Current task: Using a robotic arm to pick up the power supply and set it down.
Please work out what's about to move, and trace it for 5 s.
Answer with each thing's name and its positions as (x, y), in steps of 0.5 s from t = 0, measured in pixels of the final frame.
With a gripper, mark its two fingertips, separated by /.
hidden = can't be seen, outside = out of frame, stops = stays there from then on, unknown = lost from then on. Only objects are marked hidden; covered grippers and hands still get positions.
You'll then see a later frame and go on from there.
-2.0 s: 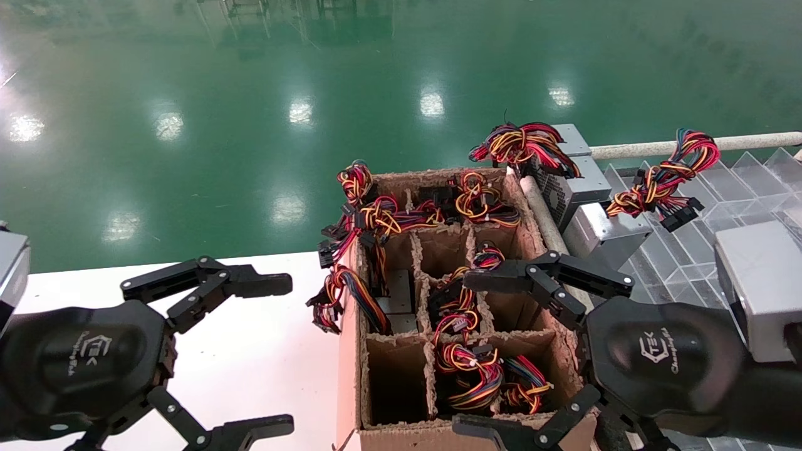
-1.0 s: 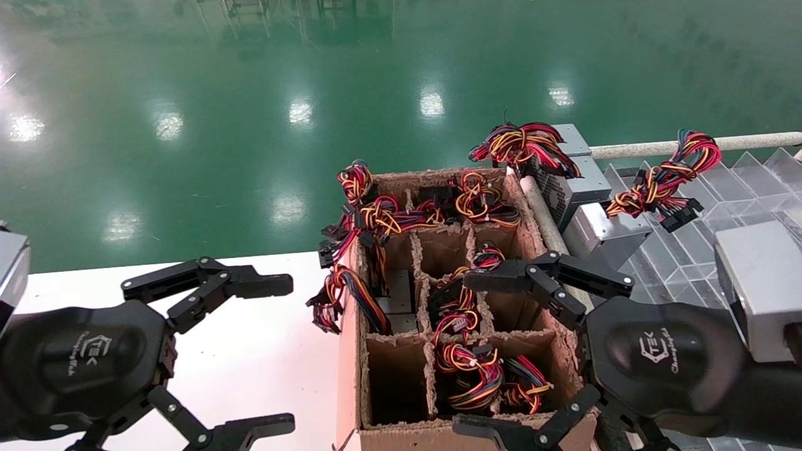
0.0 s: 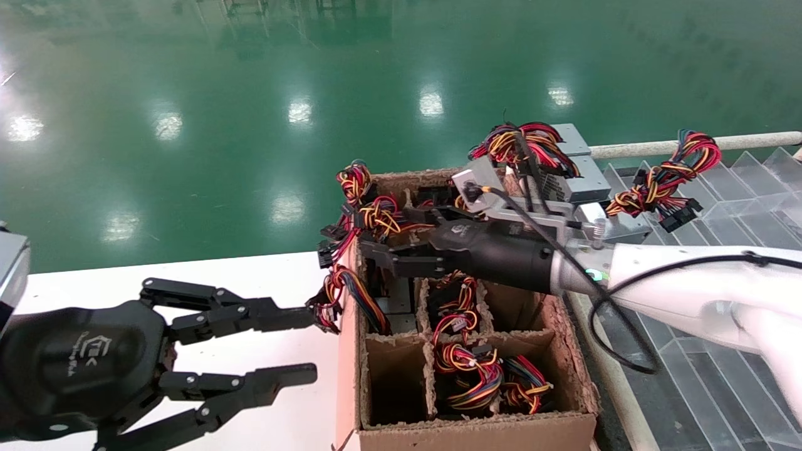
grey power supply with cables: (383, 266) (383, 266) (382, 266) (382, 260) (383, 241) (400, 185) (461, 106) (595, 68) (635, 80) (652, 104) (653, 122)
robot's left gripper: (310, 383)/(309, 318) (314, 358)/(314, 340) stops
robot's right gripper: (381, 241)/(412, 212) (364, 239)/(390, 216) (366, 235)/(381, 223) (369, 227)/(374, 223) (380, 178)/(383, 174) (421, 58)/(424, 52) outside outside outside outside (720, 28)/(725, 25)

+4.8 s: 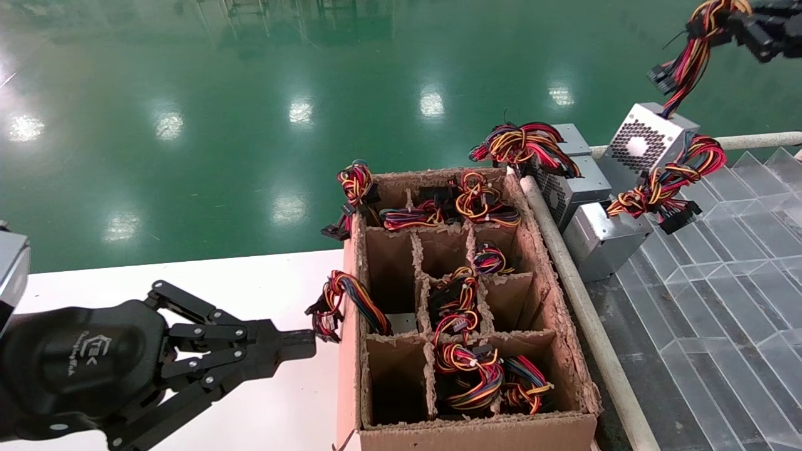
grey power supply with cables: (662, 119) (641, 126) (623, 133) (617, 138) (610, 141) stops
robot's left gripper: (315, 352)/(315, 345) (315, 352)/(315, 345) (315, 352)/(315, 345) (315, 352)/(315, 345) (315, 352)/(315, 345) (315, 352)/(315, 345) (315, 352)/(315, 345) (315, 355)/(314, 343) (312, 374)/(311, 326) (301, 407)/(300, 302) (291, 423)/(292, 291)
robot's right gripper: (735, 17)/(739, 14) (696, 35)/(701, 33) (657, 58)/(661, 56) (638, 73)/(642, 71) (636, 69)/(644, 64) (625, 48)/(650, 31) (588, 73)/(626, 42) (549, 123)/(585, 81) (508, 216)/(534, 157) (480, 391)/(487, 285) (478, 433)/(481, 313)

